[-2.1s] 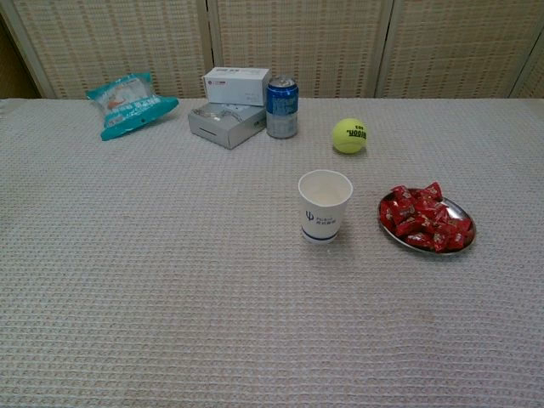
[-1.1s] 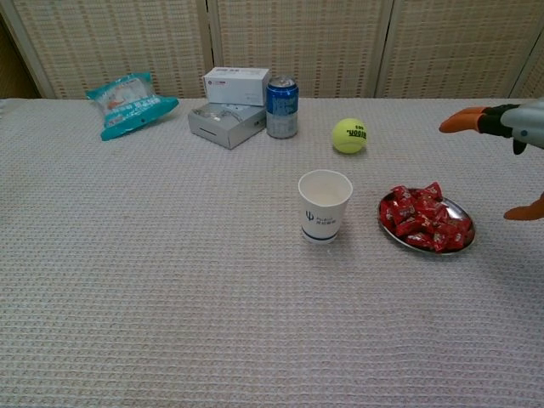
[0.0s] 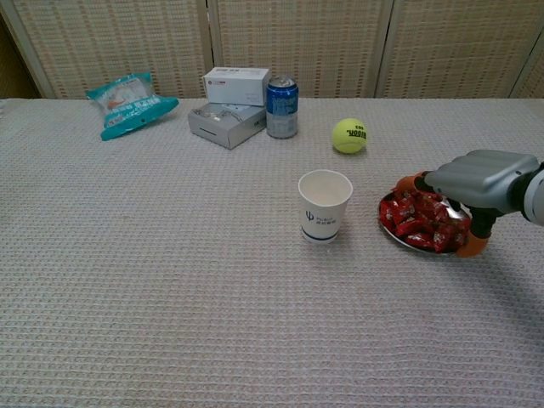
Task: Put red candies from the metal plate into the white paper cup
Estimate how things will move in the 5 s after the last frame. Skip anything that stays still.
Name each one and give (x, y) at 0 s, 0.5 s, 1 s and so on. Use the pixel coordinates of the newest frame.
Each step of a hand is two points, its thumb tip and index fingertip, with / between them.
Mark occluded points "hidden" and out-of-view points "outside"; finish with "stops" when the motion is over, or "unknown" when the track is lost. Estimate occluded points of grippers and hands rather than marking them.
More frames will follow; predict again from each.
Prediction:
red wrapped candy: (424, 205) (429, 209) (429, 210) (429, 214) (428, 218) (428, 220) (421, 201) (387, 186) (337, 176) (323, 177) hidden
red wrapped candy: (430, 195) (436, 200) (434, 201) (435, 206) (436, 210) (437, 212) (432, 188) (399, 170) (348, 161) (330, 161) (323, 160)
red wrapped candy: (402, 210) (402, 212) (400, 213) (399, 213) (394, 213) (390, 212) stops
red wrapped candy: (461, 227) (459, 227) (458, 226) (467, 225) (479, 224) (479, 223) stops
red wrapped candy: (441, 216) (443, 216) (442, 216) (445, 217) hidden hidden (456, 216) stops
right robot hand: (459, 252)/(399, 187) (457, 250)/(405, 197) (450, 248)/(404, 198) (445, 245)/(409, 203) (442, 241)/(412, 210) (440, 239)/(414, 216) (423, 213)/(414, 200) (384, 195)/(383, 186) (337, 188)/(333, 176) (318, 184)/(307, 169) (310, 179)/(285, 154)

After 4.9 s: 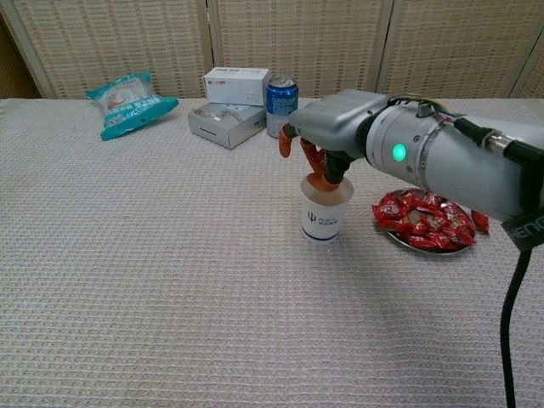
red wrapped candy: (322, 160) (326, 161) (328, 164) (331, 202) (323, 204) stops
red wrapped candy: (387, 211) (387, 211) (387, 211) (387, 211) (387, 211) (387, 211) (387, 211) (388, 212) (400, 217) stops
red wrapped candy: (436, 223) (436, 223) (436, 223) (436, 223) (436, 223) (436, 223) (436, 223) (436, 224) (432, 229) (428, 229) (424, 227)
red wrapped candy: (479, 219) (479, 219) (479, 219) (479, 219) (479, 219) (479, 219) (479, 219) hidden hidden hidden (497, 247)
right robot hand: (309, 178)/(285, 155) (318, 183)/(286, 150) (323, 189)/(281, 140) (338, 196)/(290, 139) (381, 191)/(332, 131) (437, 227)/(382, 173) (442, 248)/(384, 196) (439, 249)/(387, 202) (440, 247)/(398, 210) (440, 246)/(398, 210) (436, 243)/(397, 210)

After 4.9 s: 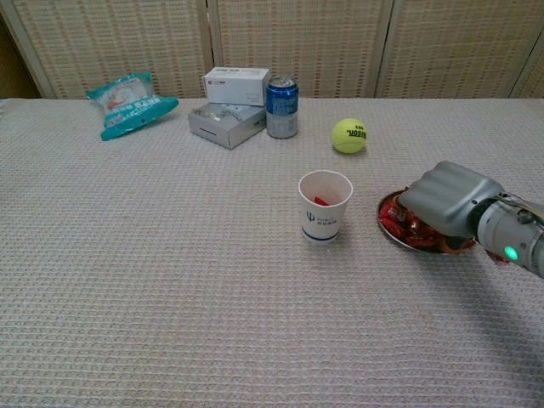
red wrapped candy: (400, 217) (408, 219) (412, 202) (359, 164) (315, 178) (325, 185) (335, 202) (335, 202) (335, 202) (333, 202) (329, 202)
red wrapped candy: (425, 228) (422, 224) (430, 196) (379, 157) (332, 172) (341, 183) (347, 212) (347, 214) stops
red wrapped candy: (420, 242) (415, 240) (413, 255) stops
right robot hand: (438, 244)/(397, 209) (431, 239)/(400, 212) (427, 208)/(411, 190) (373, 171)/(357, 153) (329, 185)/(314, 167) (337, 188)/(318, 168) (344, 183)/(316, 155) (372, 200)/(344, 170) (377, 214)/(352, 185) (356, 222)/(339, 199) (351, 224)/(340, 206)

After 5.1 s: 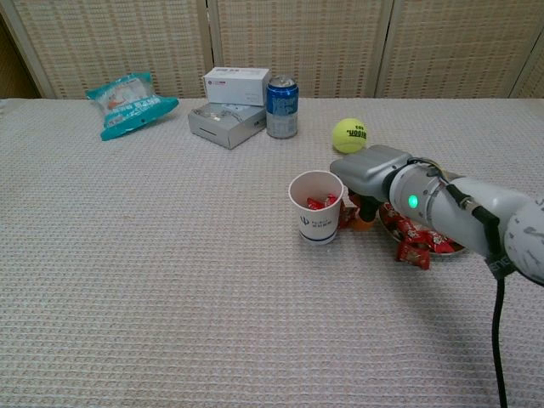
round metal plate: (427, 221) (427, 221) (427, 221) (427, 221) (427, 221) (426, 220) (419, 217) (415, 219) stops
red wrapped candy: (346, 217) (342, 174) (327, 171) (321, 198) stops
red wrapped candy: (413, 255) (413, 255) (413, 255) (413, 255) (413, 255) (413, 254) (405, 241) (380, 198) (344, 178) (320, 199) (320, 199)
red wrapped candy: hidden (408, 200) (408, 200) (408, 200) (408, 200) (407, 196) (397, 192) stops
right robot hand: (351, 224)/(340, 207) (345, 181)/(337, 166) (332, 172)/(319, 153) (354, 203)/(331, 176) (417, 237)/(389, 209) (426, 261)/(401, 234) (413, 253)/(396, 230) (386, 211)/(375, 187) (349, 190)/(340, 167) (335, 195)/(311, 164) (421, 185)/(396, 150)

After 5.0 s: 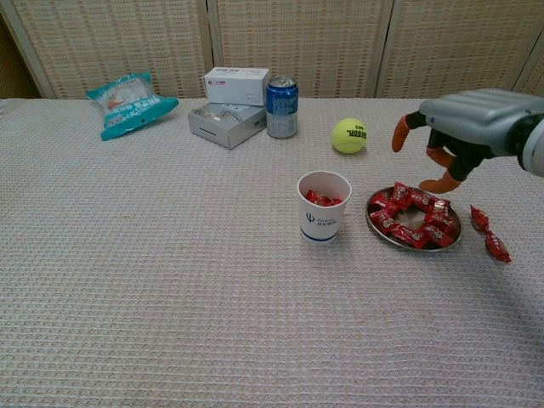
red wrapped candy: (479, 218) (479, 218) (479, 219) (477, 219) (467, 199) (406, 157) (336, 184) (325, 191) stops
right robot hand: (421, 185)/(396, 150) (503, 223)/(473, 184) (495, 236)/(474, 208) (479, 231)/(465, 209) (467, 210)/(460, 191) (405, 168)/(395, 144) (335, 188)/(314, 152) (402, 195)/(372, 151) (501, 242)/(475, 214) (511, 259)/(487, 234) (500, 253)/(483, 228)

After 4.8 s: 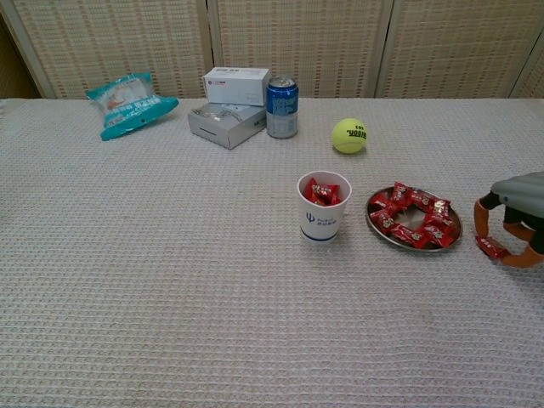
red wrapped candy: (491, 247) (490, 230) (394, 176) (332, 186) (324, 193) stops
red wrapped candy: (400, 196) (400, 196) (400, 196) (400, 196) (400, 196) (400, 196) (399, 198) (399, 205) (398, 207) (404, 210) (376, 172)
right robot hand: (503, 260)/(482, 235) (496, 242)/(483, 218) (400, 187)/(390, 164) (341, 193)/(323, 160) (385, 195)/(363, 159) (435, 197)/(412, 161) (418, 211)/(403, 186) (415, 215)/(400, 193) (406, 217)/(393, 196) (405, 218)/(400, 200) (379, 180)/(376, 160)

